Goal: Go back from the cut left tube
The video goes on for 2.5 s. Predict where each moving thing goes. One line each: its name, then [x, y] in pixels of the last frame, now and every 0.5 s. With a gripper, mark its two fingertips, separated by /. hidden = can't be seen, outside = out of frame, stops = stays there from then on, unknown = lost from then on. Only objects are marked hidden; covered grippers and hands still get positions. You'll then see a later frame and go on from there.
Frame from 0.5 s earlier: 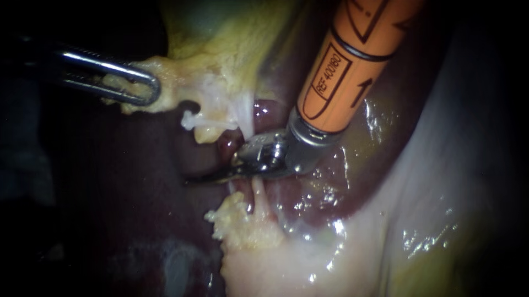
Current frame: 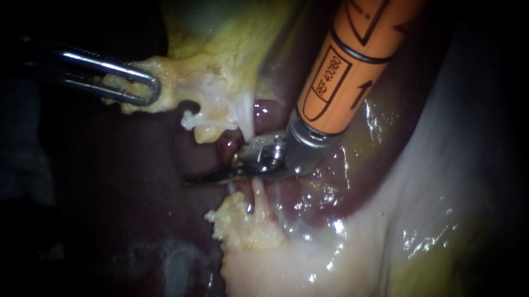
yellow-green gallbladder: [218, 59] [218, 59] [218, 59] [224, 59] [230, 58] [236, 58]
left gripper: [160, 92]/[155, 96] [160, 92]/[155, 96] [158, 89]/[153, 94] [172, 93]/[166, 99] [187, 97]/[180, 103] [201, 101]/[193, 108]
right gripper: [184, 181]/[184, 184] [181, 173]/[179, 208] [212, 184]/[214, 224] [245, 171]/[248, 214] [279, 158]/[282, 205] [313, 145]/[316, 196]

